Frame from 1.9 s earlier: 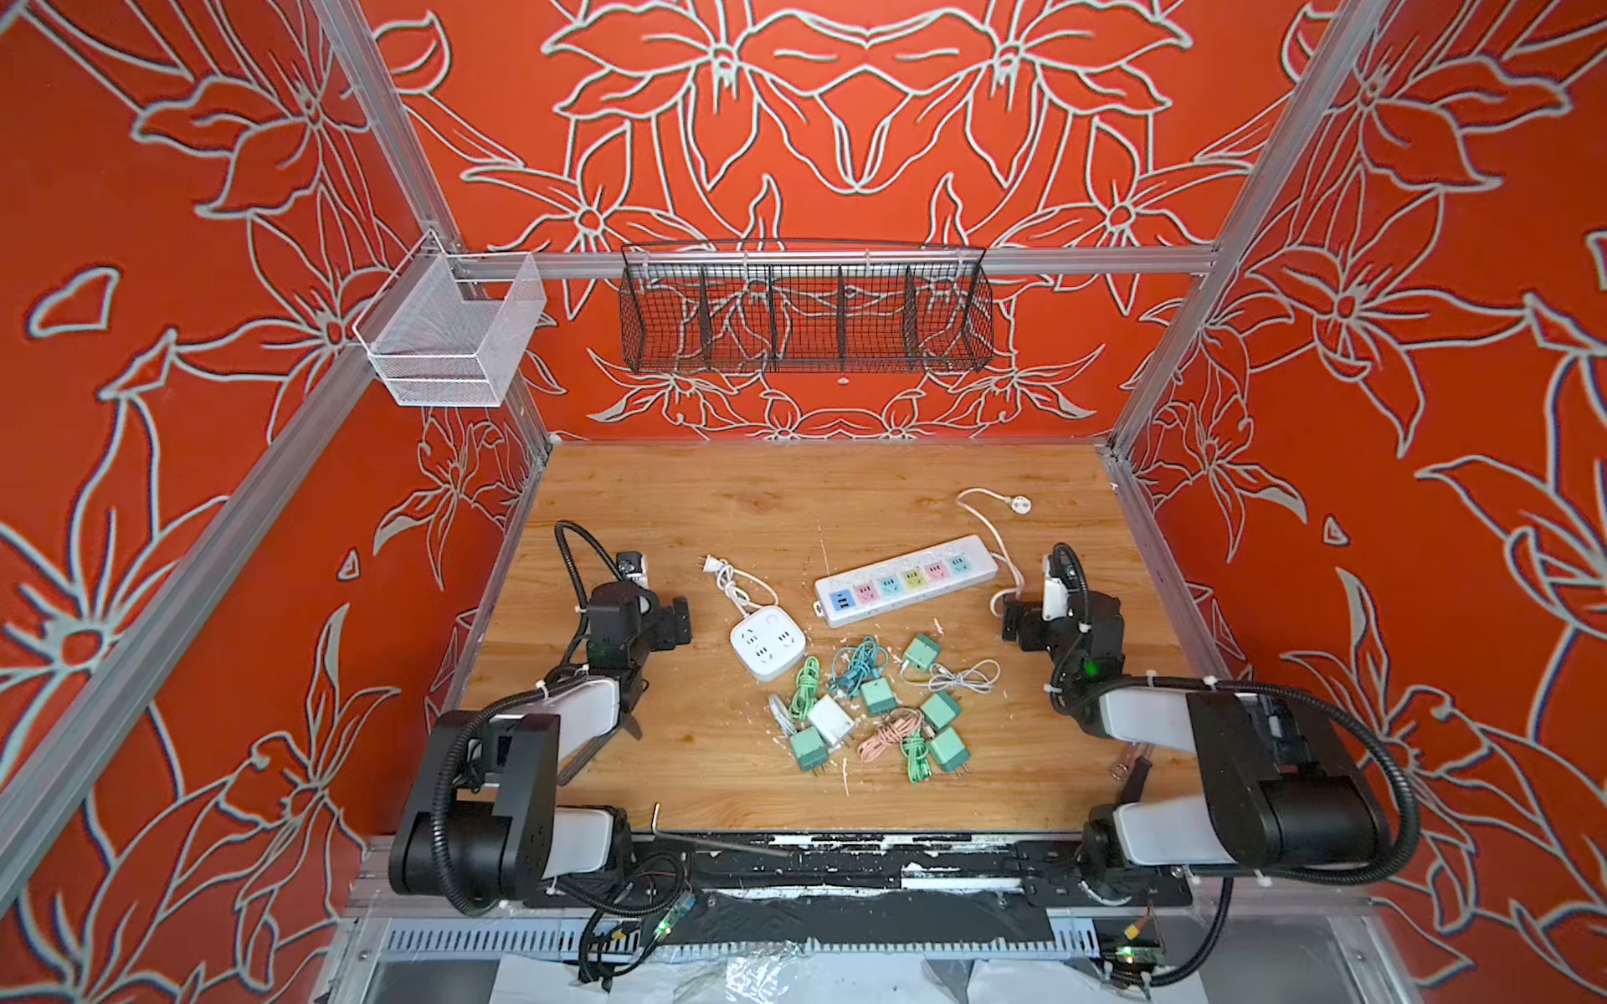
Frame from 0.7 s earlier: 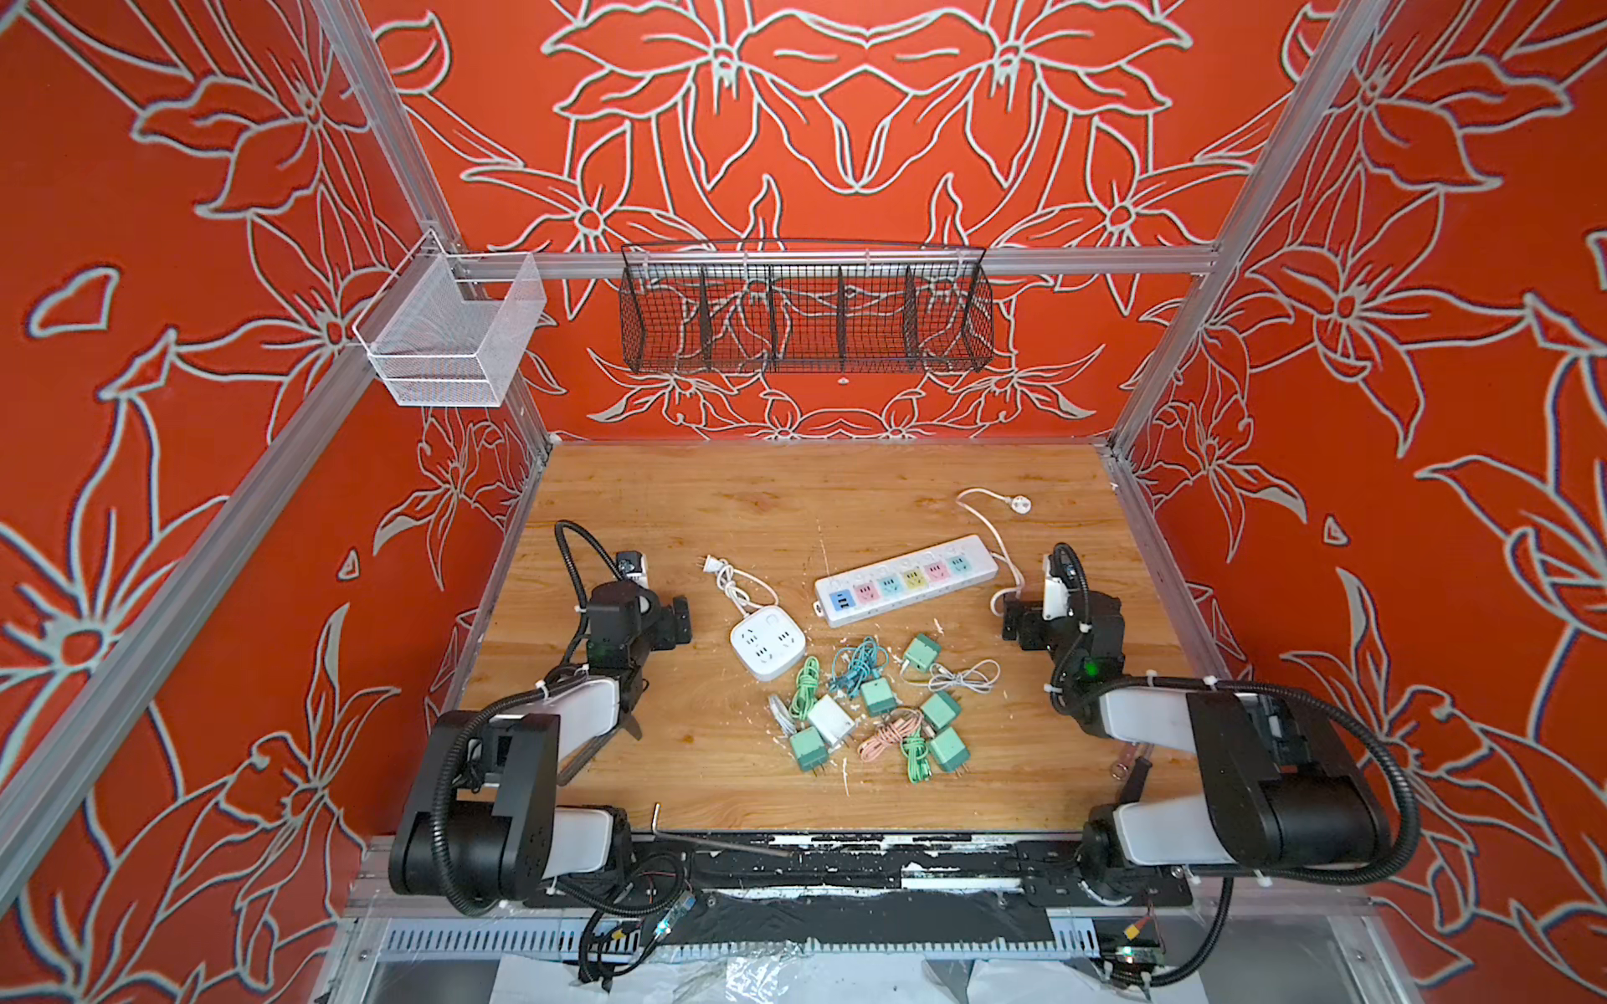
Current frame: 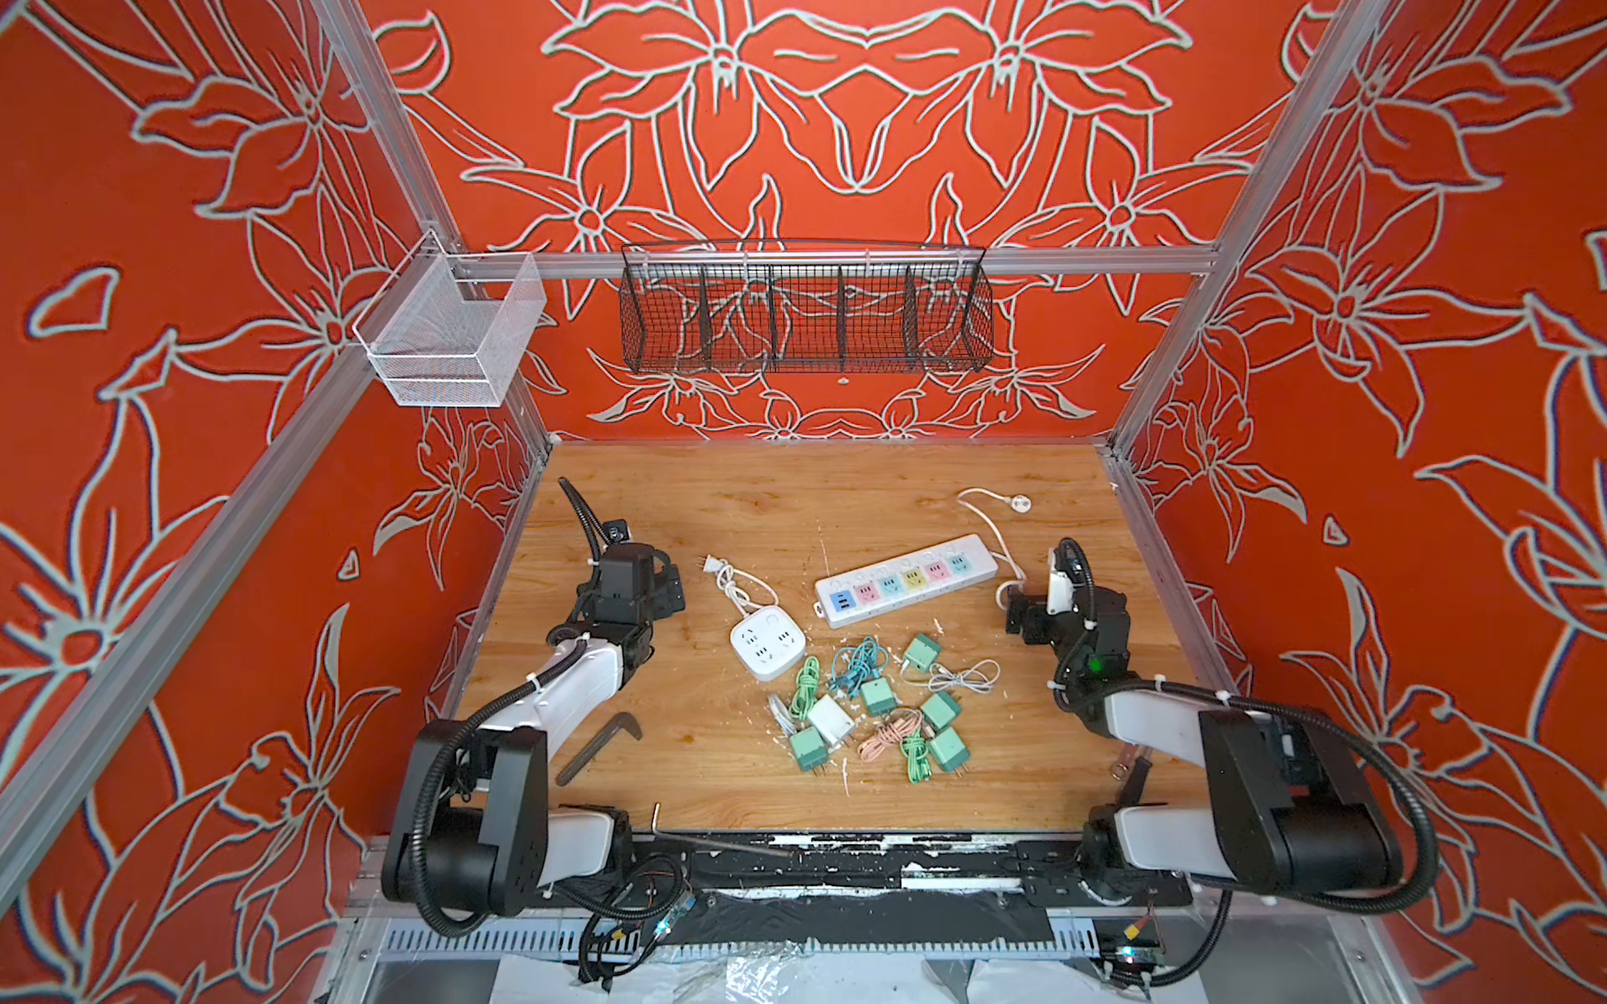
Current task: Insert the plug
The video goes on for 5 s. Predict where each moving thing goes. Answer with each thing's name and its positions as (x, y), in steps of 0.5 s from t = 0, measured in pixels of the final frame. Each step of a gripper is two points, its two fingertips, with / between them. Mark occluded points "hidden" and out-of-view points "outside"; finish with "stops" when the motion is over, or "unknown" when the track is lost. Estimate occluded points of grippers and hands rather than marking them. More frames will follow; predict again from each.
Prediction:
green charger with white cable: (801, 738) (801, 738) (801, 738) (801, 738) hidden hidden hidden hidden hidden hidden (769, 648)
robot's left gripper: (602, 586)/(663, 573) (613, 579)/(677, 560) (648, 603)/(715, 593) (669, 621)/(731, 620) (623, 633)/(692, 624) (596, 640)/(667, 625) (592, 640)/(664, 625) (590, 640)/(662, 624) (591, 640)/(662, 624) (599, 641)/(670, 626) (673, 624)/(729, 636)
robot's right gripper: (1012, 588)/(1073, 586) (1008, 548)/(1074, 545) (943, 614)/(999, 608) (878, 645)/(927, 637) (794, 721)/(838, 695) (788, 767)/(832, 743) (792, 764)/(828, 746) (793, 761)/(821, 746) (791, 772)/(824, 754) (790, 756)/(816, 739) (765, 678)/(788, 652)

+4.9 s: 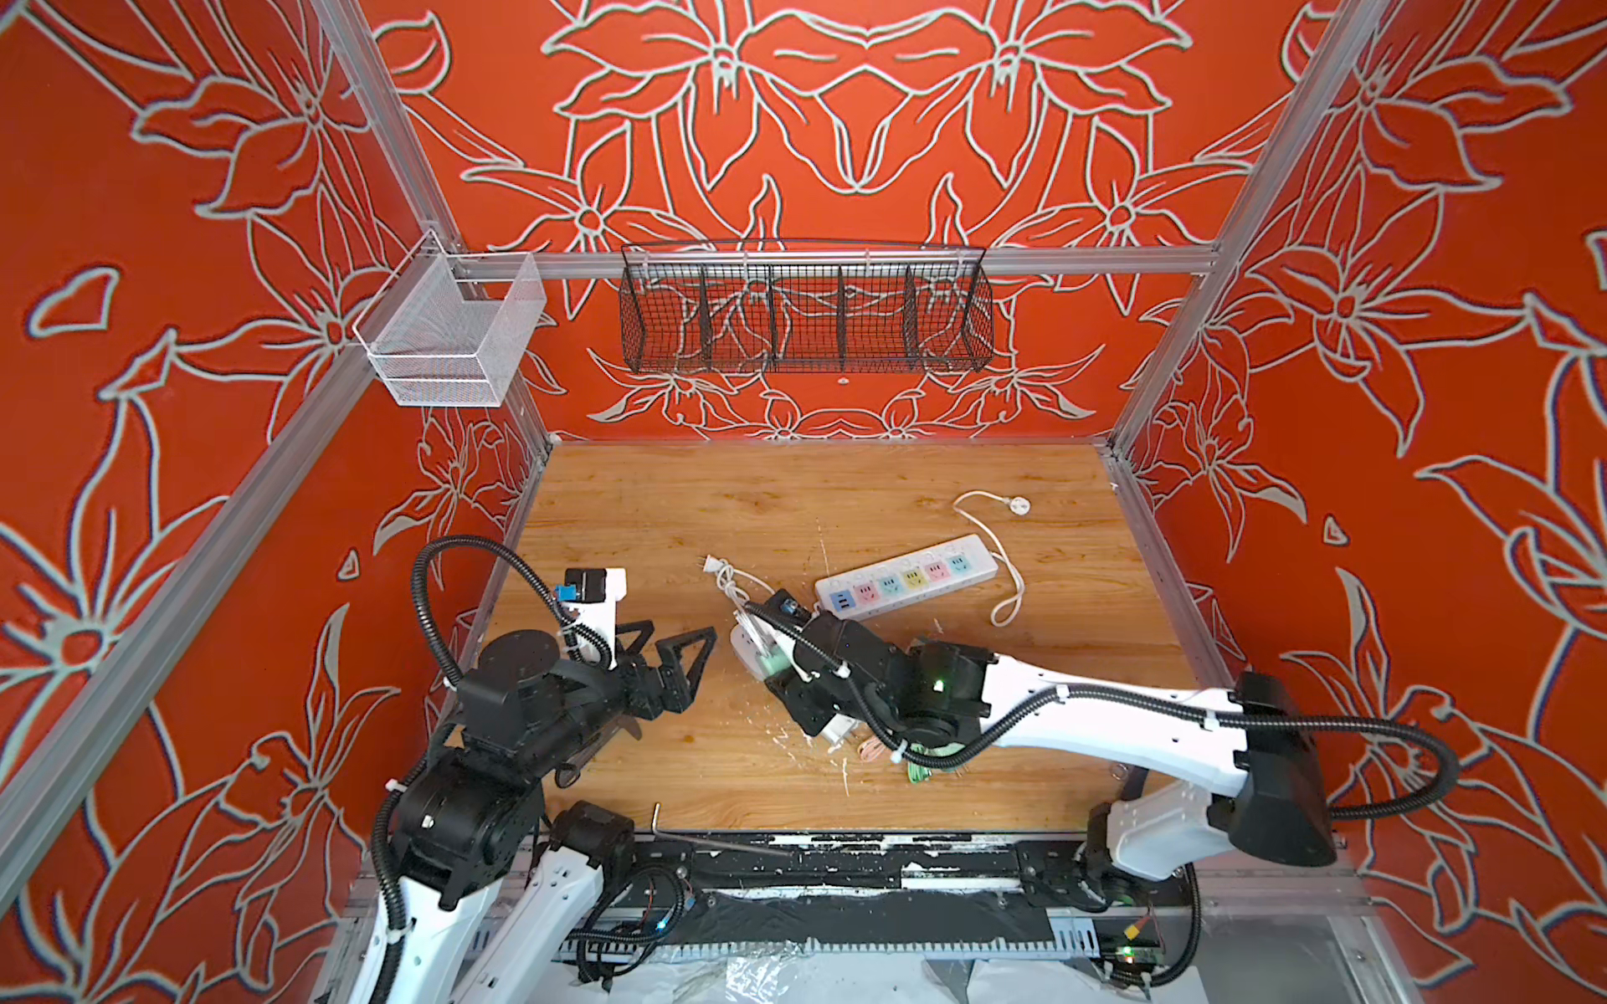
green charger with white cable: (768, 650) (770, 638) (771, 627) (762, 631) (754, 631) (748, 629) (744, 622) (737, 613) (731, 609) (743, 615) (749, 620)
robot's left gripper: (654, 624)/(713, 632) (720, 637)/(759, 662) (739, 637)/(764, 654) (746, 635)/(768, 646) (749, 633)/(764, 641) (754, 632)/(770, 640) (761, 636)/(771, 641) (741, 621)/(754, 622) (717, 620)/(732, 621) (740, 612)/(753, 620) (743, 624)/(753, 634)
robot's right gripper: (767, 684)/(791, 660) (764, 656)/(786, 629) (763, 660)/(782, 630) (757, 664)/(777, 633) (754, 664)/(775, 632) (753, 663)/(774, 630) (754, 662)/(775, 630) (798, 650)/(846, 599) (856, 646)/(906, 611) (856, 651)/(902, 617) (851, 658)/(893, 620)

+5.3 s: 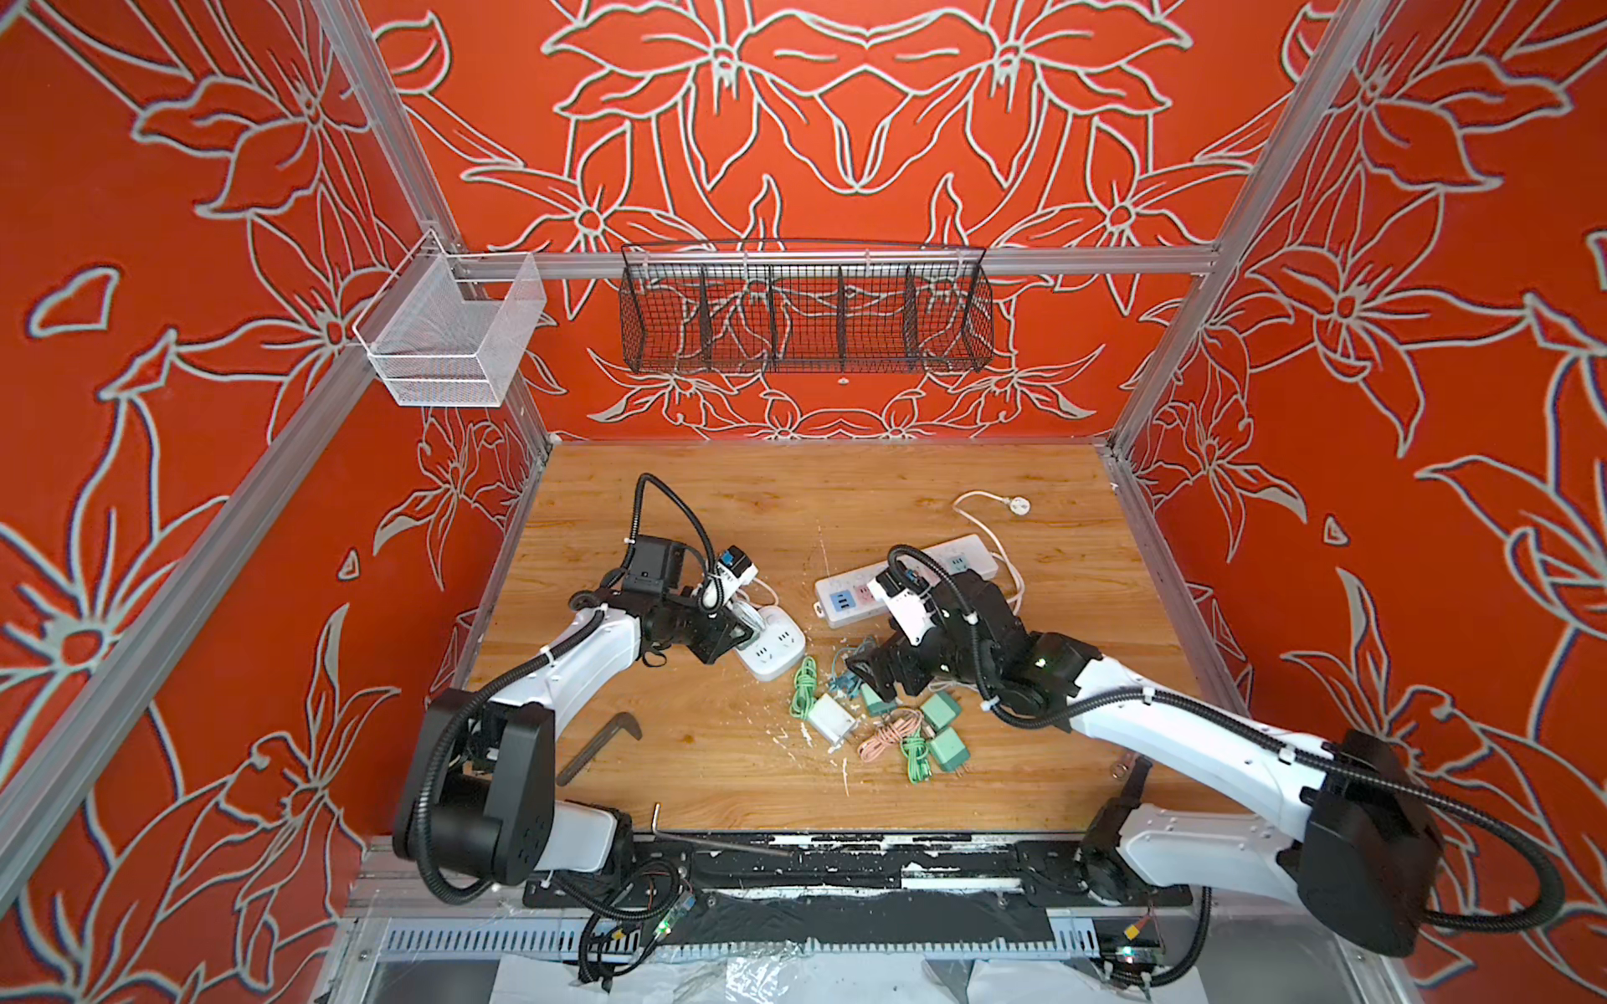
robot's left gripper: (740, 624)/(749, 633) (744, 619)/(754, 628) (741, 618)/(750, 627) (746, 620)/(754, 631) (744, 623)/(754, 634) (717, 609)/(758, 645) (642, 602)/(708, 624) (606, 626)/(677, 632) stops
robot's right gripper: (848, 662)/(889, 624) (851, 668)/(891, 628) (852, 667)/(892, 627) (849, 669)/(887, 629) (846, 671)/(883, 630) (837, 672)/(873, 632) (770, 667)/(810, 630) (716, 627)/(764, 594) (738, 636)/(773, 611) (735, 636)/(763, 615) (736, 637)/(757, 620)

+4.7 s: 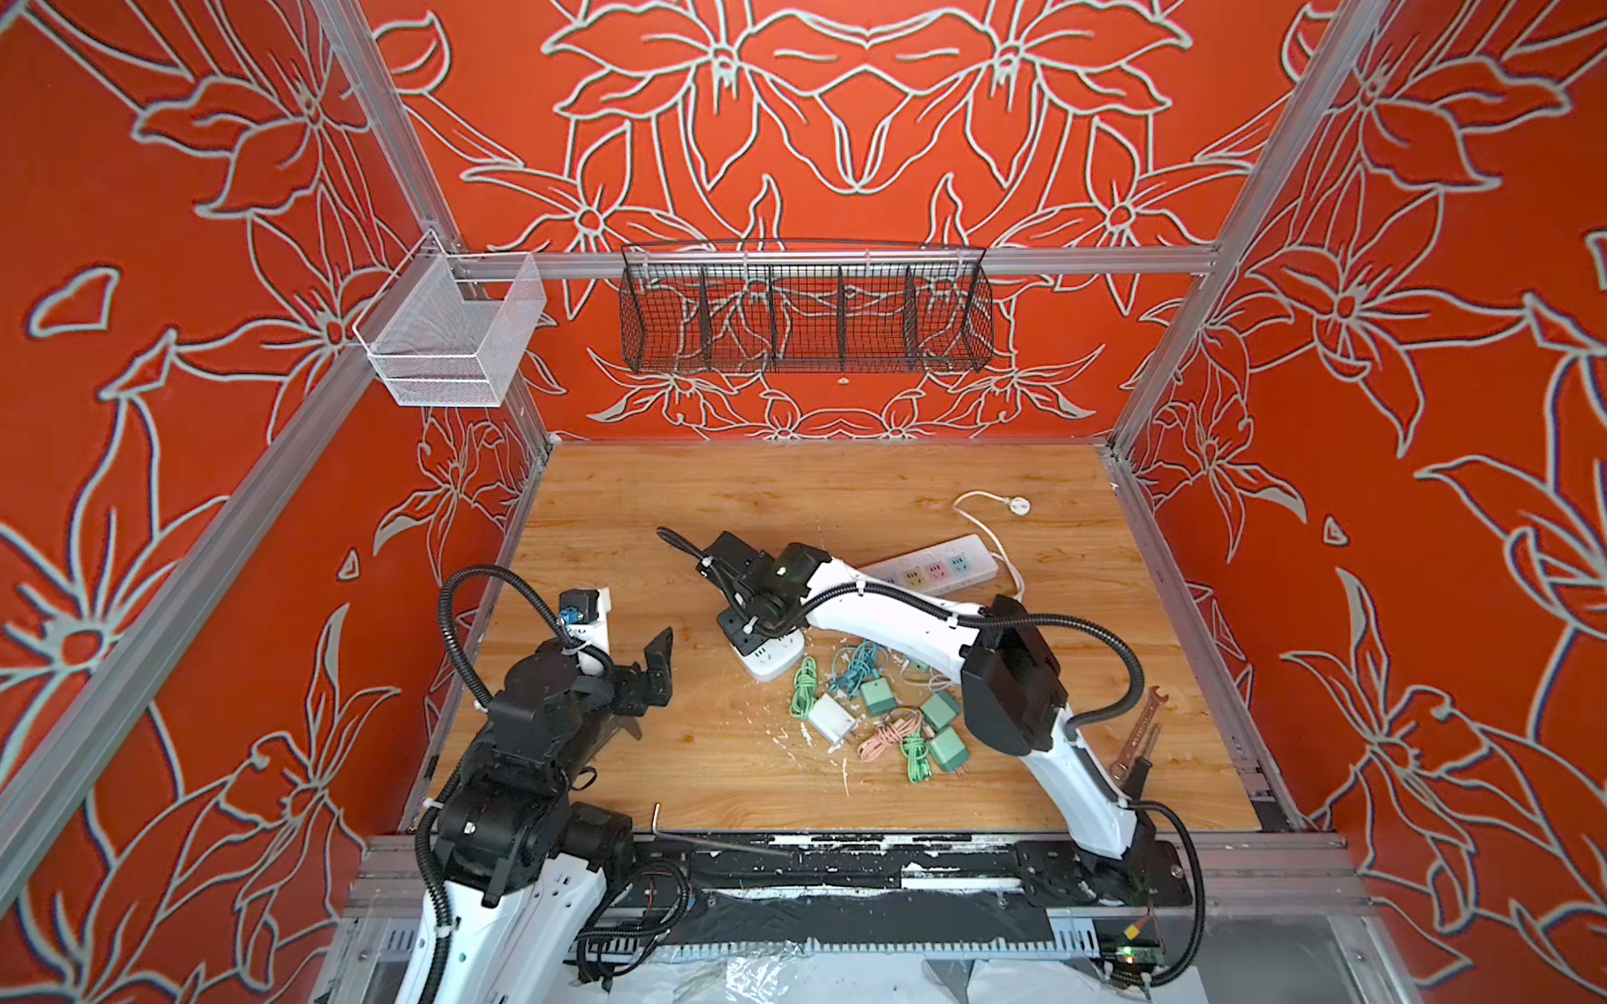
robot's left gripper: (595, 627)/(668, 631) (595, 627)/(668, 631) (595, 627)/(668, 631) (595, 626)/(669, 631) (595, 626)/(669, 630) (597, 625)/(671, 631) (604, 626)/(676, 632) (615, 624)/(685, 632) (619, 624)/(689, 633) (641, 621)/(706, 637) (707, 620)/(752, 659)
robot's right gripper: (736, 636)/(759, 618) (736, 637)/(757, 621) (735, 639)/(757, 623) (737, 643)/(759, 626) (736, 643)/(757, 626) (720, 657)/(753, 627) (758, 669)/(796, 630) (822, 745)/(854, 705) (822, 744)/(847, 716) (817, 738)/(838, 712) (812, 704)/(831, 674)

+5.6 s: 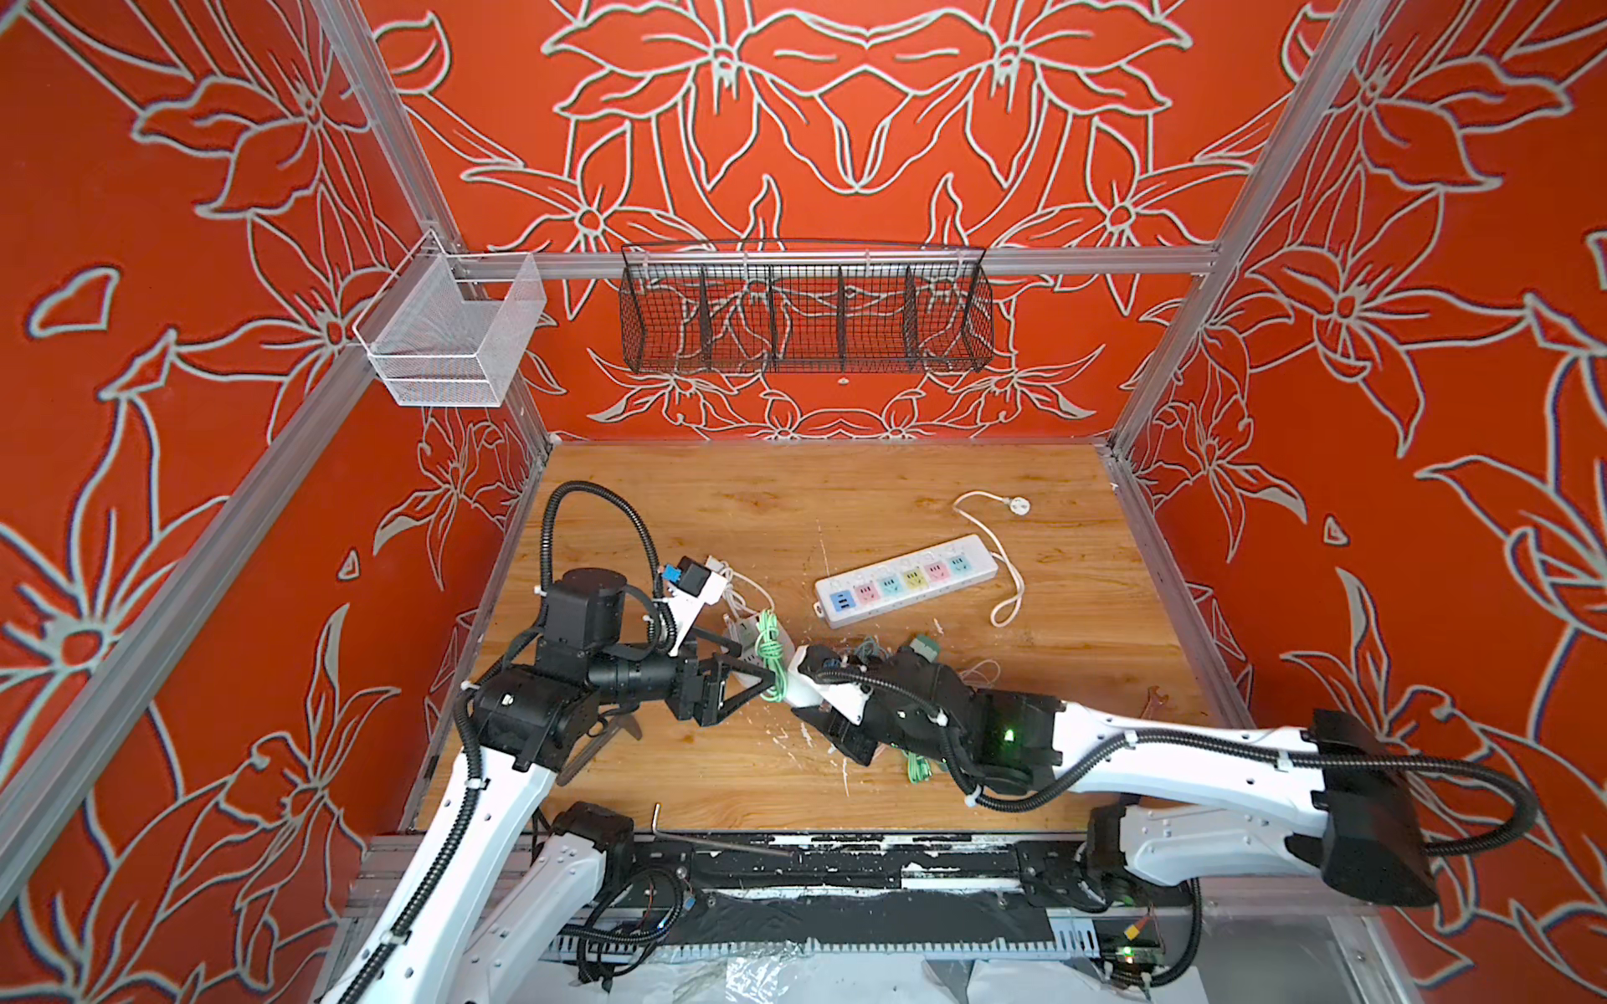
white charger with green cable: (783, 668) (765, 656) (766, 643) (771, 626) (768, 597) (794, 600) (796, 602) (794, 605) (794, 610) hidden hidden
robot's left gripper: (742, 651)/(772, 679) (751, 661)/(775, 679) (767, 668)/(777, 676) (763, 644)/(774, 652) (756, 609)/(769, 617) (776, 608)/(788, 619) (770, 620)/(782, 631) stops
robot's right gripper: (794, 710)/(810, 674) (776, 705)/(794, 667) (780, 692)/(800, 655) (784, 698)/(817, 644) (853, 679)/(900, 630) (855, 678)/(903, 636) (856, 684)/(901, 645) stops

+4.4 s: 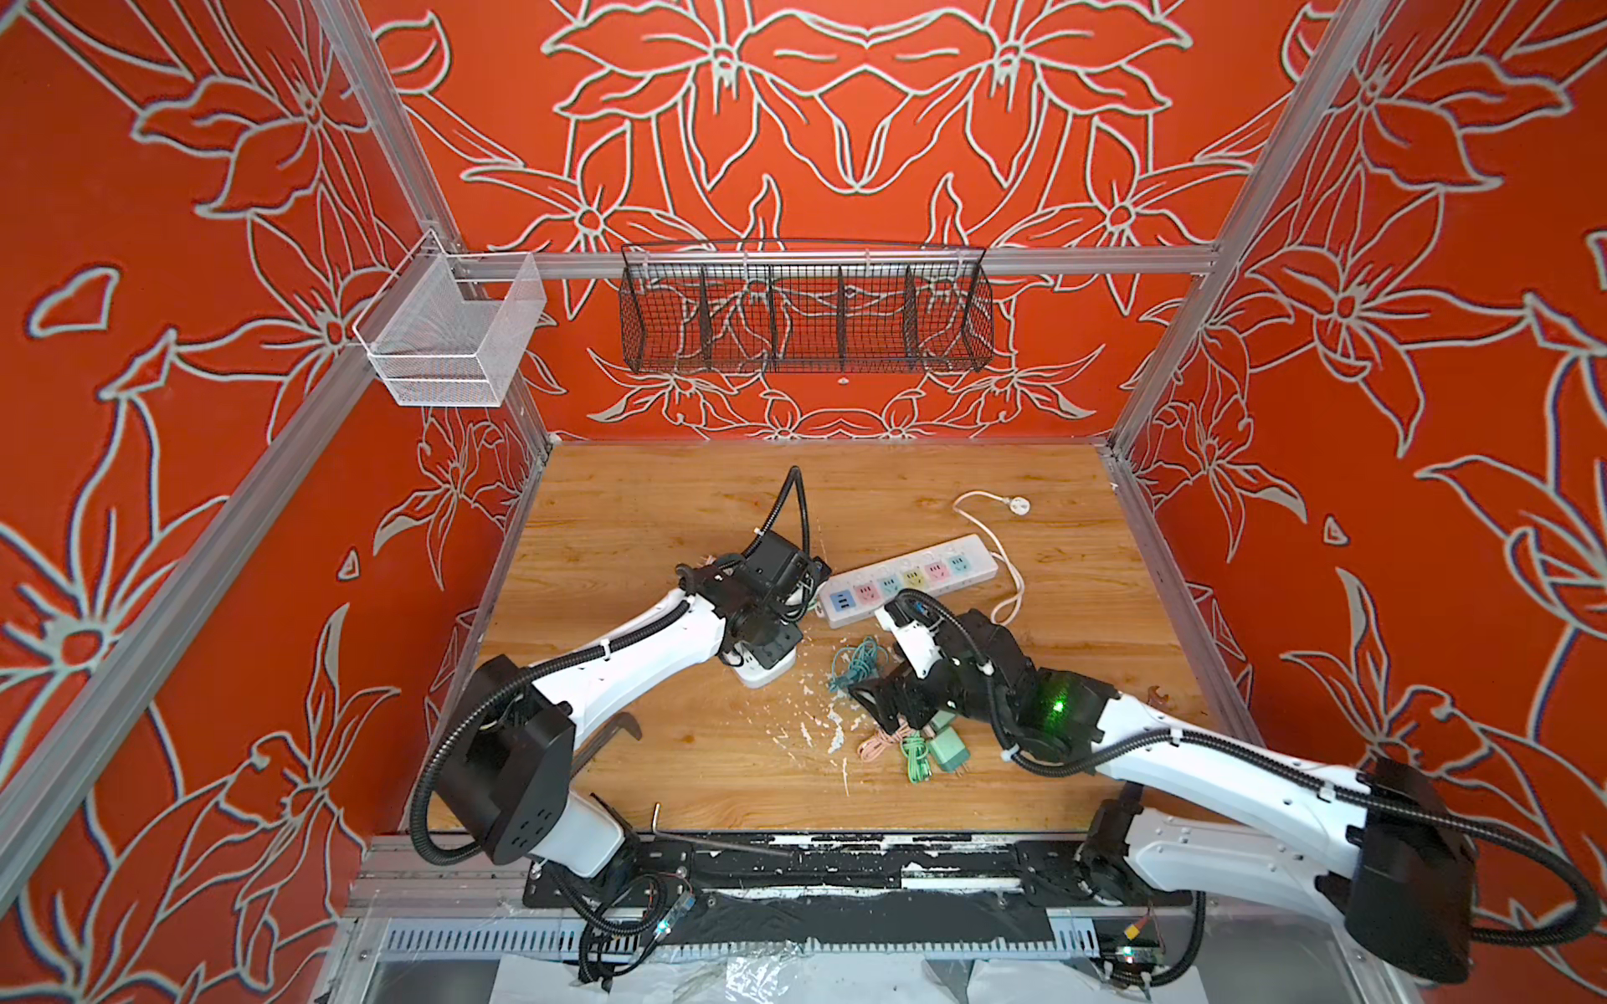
robot's left gripper: (766, 622)/(777, 635) (766, 625)/(778, 636) (766, 619)/(779, 631) (763, 616)/(775, 627) (758, 614)/(771, 623) (757, 615)/(770, 624) (757, 614)/(771, 623) (736, 571)/(790, 606) (730, 587)/(787, 619) (723, 609)/(780, 639) (726, 608)/(783, 638)
robot's right gripper: (850, 688)/(893, 649) (848, 687)/(891, 648) (849, 689)/(891, 649) (847, 691)/(888, 649) (842, 694)/(882, 653) (828, 688)/(867, 648) (829, 687)/(869, 646) (852, 684)/(898, 650) (871, 706)/(918, 681) (866, 708)/(904, 691) (869, 703)/(895, 692)

